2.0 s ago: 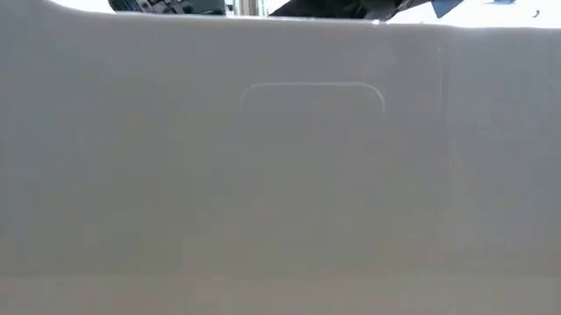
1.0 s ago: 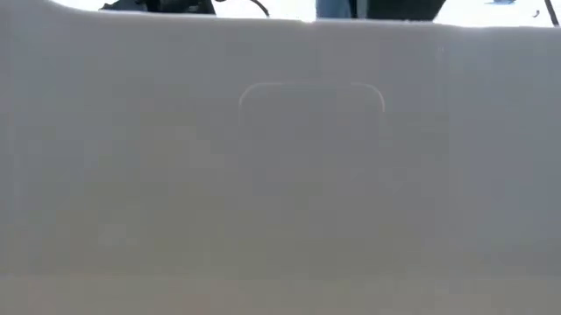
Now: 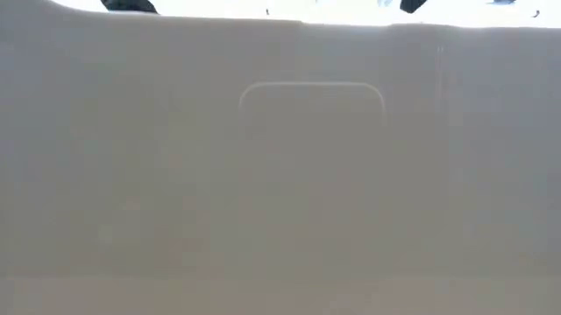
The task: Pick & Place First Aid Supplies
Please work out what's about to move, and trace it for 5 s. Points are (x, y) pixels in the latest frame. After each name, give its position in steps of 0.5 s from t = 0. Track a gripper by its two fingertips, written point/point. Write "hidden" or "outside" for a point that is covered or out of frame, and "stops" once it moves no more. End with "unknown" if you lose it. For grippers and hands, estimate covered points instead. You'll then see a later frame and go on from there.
left gripper: (136, 48)/(162, 48) (132, 41)/(155, 41) (131, 39)/(153, 39) (131, 39)/(153, 39) (130, 39)/(150, 39) (123, 39)/(138, 39) (118, 39)/(131, 39) (129, 53)/(142, 53) (114, 29)/(127, 29) outside outside
right gripper: (403, 10)/(411, 12) (397, 34)/(417, 42) (391, 39)/(412, 48) (389, 39)/(408, 48) (386, 39)/(405, 47) (385, 38)/(403, 45) (385, 38)/(402, 45) (390, 39)/(408, 46) (398, 26)/(407, 29) (407, 15)/(415, 19) outside

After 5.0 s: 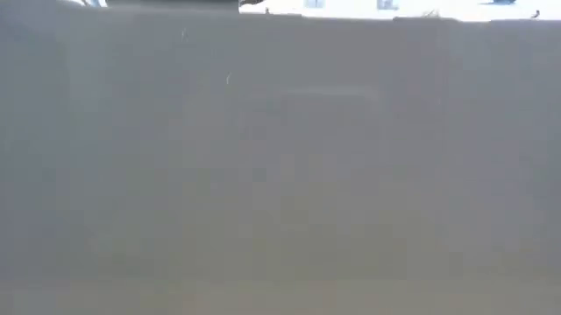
white plastic first aid box: (293, 166) (279, 175) stops

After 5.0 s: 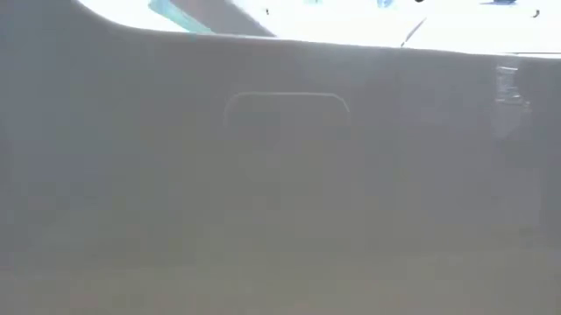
white plastic first aid box: (279, 175) (279, 175) (289, 181) stops
left gripper: outside (156, 66)/(184, 66) (149, 74)/(177, 74) (142, 114)/(168, 114) (143, 137)/(167, 137) (145, 153)/(167, 153) (140, 153)/(162, 153) (136, 153)/(158, 153) (136, 153)/(158, 153) (131, 156)/(153, 156) (122, 145)/(144, 145)
right gripper: outside (373, 12)/(380, 17) (337, 13)/(345, 18) (330, 64)/(346, 65) (304, 104)/(321, 104) (280, 140)/(298, 140) (280, 140)/(298, 140) (285, 127)/(302, 127) (282, 142)/(299, 142) (280, 149)/(298, 149) (279, 144)/(296, 144)

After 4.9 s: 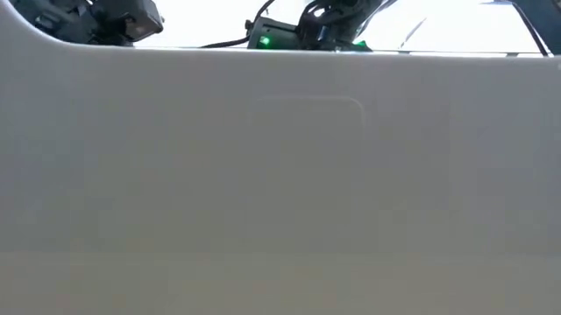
left gripper: (118, 149)/(140, 149) (136, 128)/(158, 128) (166, 116)/(188, 116) (195, 114)/(217, 114) (204, 117)/(226, 117) (206, 118)/(228, 118) (132, 101)/(158, 101) (82, 117)/(109, 117) (85, 140)/(112, 140) (96, 157)/(123, 157) (89, 152)/(115, 152)
right gripper: (280, 149)/(298, 149) (272, 125)/(289, 125) (261, 105)/(278, 105) (257, 97)/(275, 97) (257, 97)/(275, 97) (255, 96)/(272, 96) (251, 82)/(266, 84) (248, 79)/(263, 81) (245, 79)/(260, 81) (244, 79)/(259, 81) (261, 66)/(273, 68)

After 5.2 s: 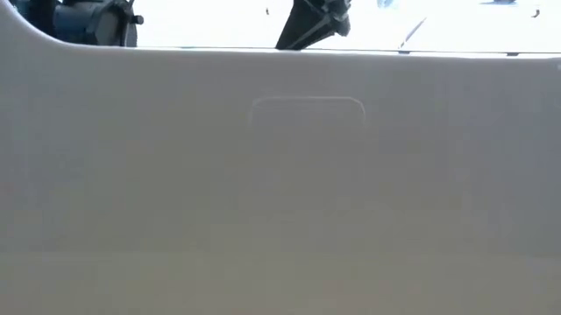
left gripper: (83, 149)/(110, 149) (70, 166)/(96, 166) (68, 170)/(94, 170) (66, 174)/(92, 174) (73, 168)/(99, 168) (79, 162)/(105, 162) stops
right gripper: (272, 57)/(282, 60) (337, 101)/(355, 101) (343, 122)/(365, 122) (349, 144)/(375, 144) (372, 159)/(405, 159) (381, 162)/(416, 162) (378, 162)/(413, 162) (375, 162)/(403, 162) (374, 162)/(392, 162) (373, 157)/(386, 157) (370, 123)/(383, 123)

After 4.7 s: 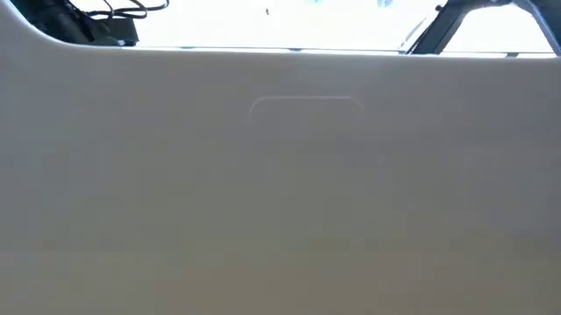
white packet with teal edges: hidden hidden (291, 5) (310, 18) hidden hidden hidden hidden hidden hidden hidden
left gripper: (79, 162)/(105, 162) (79, 162)/(105, 162) (82, 159)/(108, 159) (94, 134)/(120, 134) (103, 115)/(130, 115) (118, 120)/(145, 120) (140, 131)/(167, 131) (142, 141)/(168, 141) (143, 150)/(170, 150) (139, 158)/(165, 158) (111, 161)/(137, 161)
right gripper: (373, 153)/(386, 153) (368, 103)/(381, 103) (358, 48)/(367, 50) (364, 10)/(375, 14) (336, 50)/(351, 52) (332, 67)/(346, 70) (367, 40)/(374, 47) (360, 47)/(372, 53) (352, 54)/(370, 58) (345, 59)/(367, 63) (341, 59)/(361, 62)

